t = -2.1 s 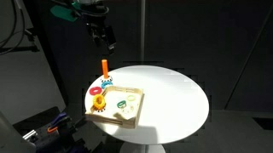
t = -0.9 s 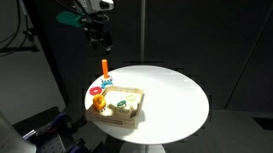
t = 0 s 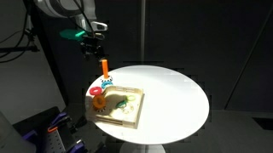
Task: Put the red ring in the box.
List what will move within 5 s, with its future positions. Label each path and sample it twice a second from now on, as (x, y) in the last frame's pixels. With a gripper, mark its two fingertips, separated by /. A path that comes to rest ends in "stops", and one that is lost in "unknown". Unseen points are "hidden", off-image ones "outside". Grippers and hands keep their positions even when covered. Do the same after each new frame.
gripper: (99, 66)/(89, 63) (99, 67)/(88, 63) (93, 73)/(82, 70) (94, 82)/(83, 78) (95, 85)/(85, 81) (95, 87)/(84, 84) (97, 90)/(87, 88) (99, 90)/(89, 88) (102, 90)/(92, 87) stops

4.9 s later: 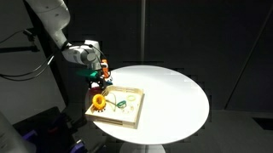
red ring: (96, 91) (96, 91) (96, 91) (96, 91) (96, 91) (96, 91) (96, 91) (96, 91) (97, 87) (99, 80) (101, 84)
gripper: (101, 91)/(91, 89) (103, 93)/(93, 90) (105, 93)/(96, 90) (106, 93)/(97, 90) (106, 92)/(97, 90) (105, 92)/(95, 89) (104, 94)/(95, 91) (102, 94)/(98, 93) (103, 89)/(100, 88) (107, 81)/(104, 80) (107, 84)/(104, 83)

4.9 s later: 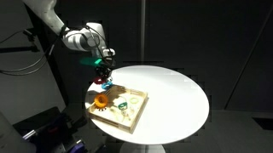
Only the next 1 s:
red ring: (99, 80) (106, 93) (113, 105)
gripper: (107, 83)/(104, 82) (106, 90)/(103, 89) (106, 93)/(98, 89)

